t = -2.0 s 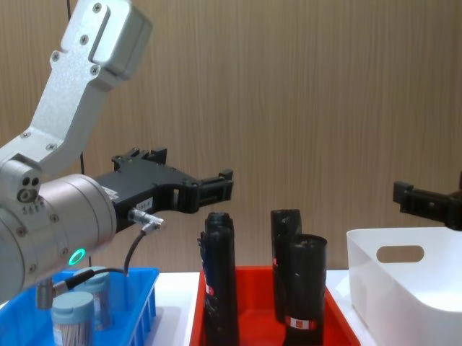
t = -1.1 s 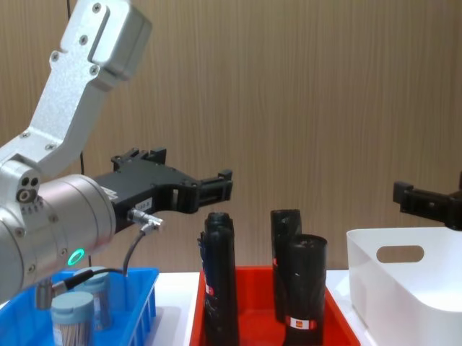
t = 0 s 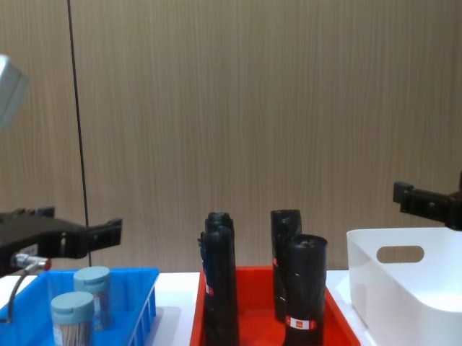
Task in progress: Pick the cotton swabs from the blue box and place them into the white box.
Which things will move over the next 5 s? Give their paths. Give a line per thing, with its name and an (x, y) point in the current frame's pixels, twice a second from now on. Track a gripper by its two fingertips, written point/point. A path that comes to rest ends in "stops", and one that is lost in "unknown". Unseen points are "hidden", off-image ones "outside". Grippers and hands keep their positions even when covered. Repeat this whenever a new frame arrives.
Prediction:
clear cotton swab jar with blue lid: (74, 329) (74, 329) (74, 329) (74, 329) (74, 329) (74, 329) (74, 329) (74, 329) (76, 304) (77, 279) (79, 254)
left gripper: (51, 213)/(118, 226) (35, 239)/(99, 248) (30, 257)/(92, 262) (16, 274)/(79, 278) (26, 288)/(87, 292) (45, 296)/(99, 301) (43, 304)/(97, 311) (53, 307)/(101, 313) (62, 282)/(102, 288) (71, 257)/(103, 262) (81, 231)/(104, 237)

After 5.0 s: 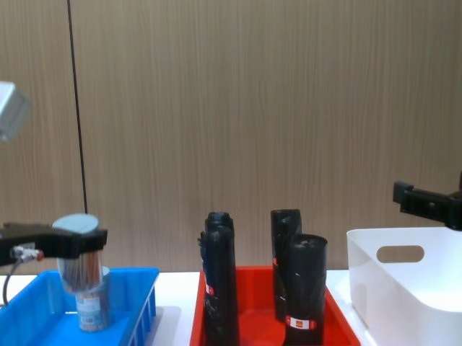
clear cotton swab jar with blue lid: (79, 254) (103, 213) (125, 204) (154, 195) (184, 189) (199, 188) (214, 188) (220, 187) stops
left gripper: (81, 231)/(104, 237) (100, 188)/(127, 197) (123, 177)/(146, 186) (152, 166)/(171, 176) (179, 160)/(197, 168) (194, 159)/(212, 167) (209, 158)/(227, 166) (216, 158)/(234, 165) stops
right gripper: (397, 192)/(461, 180) (397, 192)/(461, 180) (397, 192)/(461, 180) (397, 192)/(461, 180) (394, 192)/(458, 180) (385, 194)/(449, 180) (377, 196)/(440, 180) (348, 204)/(405, 184) (308, 215)/(356, 191) (267, 215)/(310, 190) (239, 217)/(281, 192)

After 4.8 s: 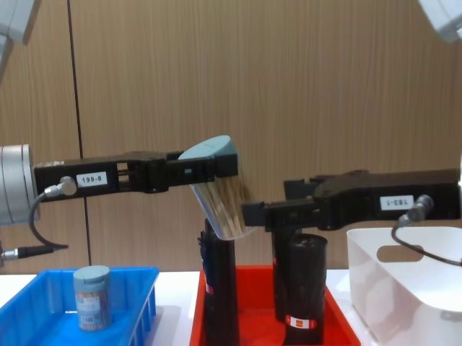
clear cotton swab jar with blue lid: (221, 187) (221, 187) (221, 187) (221, 198) (220, 239) (223, 238) (247, 236) (319, 218) (393, 194) (439, 190) (433, 227)
left gripper: (217, 158)/(235, 165) (217, 158)/(235, 165) (217, 158)/(235, 165) (215, 158)/(235, 165) (209, 157)/(235, 165) (206, 156)/(237, 167) stops
right gripper: (246, 214)/(288, 190) (229, 221)/(271, 196) (216, 221)/(262, 196) (205, 222)/(251, 197) (204, 226)/(230, 204) (206, 223)/(232, 203) (230, 222)/(254, 203) (304, 205)/(326, 189) (380, 182)/(399, 169) (425, 180)/(444, 168) (424, 192)/(450, 181)

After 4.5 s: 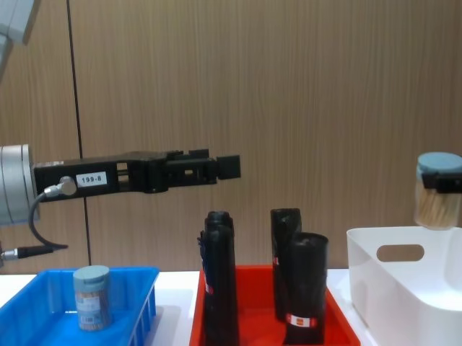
clear cotton swab jar with blue lid: (439, 190) (433, 227) (428, 263) (424, 293) stops
left gripper: (206, 156)/(237, 167) (206, 160)/(239, 171) (206, 163)/(241, 175) (206, 166)/(244, 180) (201, 172)/(247, 189) (196, 178)/(250, 198) (183, 169)/(242, 191) (170, 159)/(234, 182) (165, 155)/(231, 178) stops
right gripper: (425, 180)/(444, 168) (424, 192)/(450, 181) (423, 203)/(457, 193) (420, 211)/(461, 202) (408, 206)/(458, 194) (396, 202)/(455, 186) (396, 196)/(459, 182) (397, 192)/(461, 180) (397, 192)/(461, 180) (395, 193)/(459, 180) (379, 199)/(440, 184)

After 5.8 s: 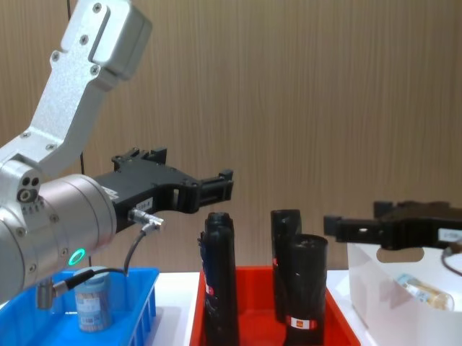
black trash bag roll: (305, 303) (305, 303) (305, 303) (305, 303) (306, 302) (308, 291) (316, 249) (348, 182) (383, 154) (416, 176) (451, 274)
right gripper: (327, 226)/(378, 210) (304, 247)/(351, 230) (295, 258)/(341, 240) (287, 262)/(331, 244) (282, 261)/(319, 244) (285, 245)/(304, 233) (294, 189)/(313, 187) (330, 123)/(349, 122) (367, 95)/(386, 94) (399, 120)/(416, 118) (410, 156)/(452, 148)

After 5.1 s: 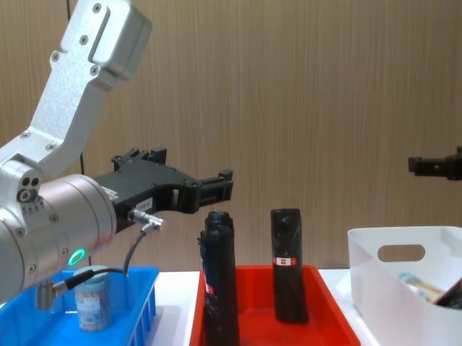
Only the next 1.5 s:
right gripper: (411, 164)/(460, 154) (411, 169)/(461, 159) (408, 179)/(461, 167) (402, 188)/(459, 175)

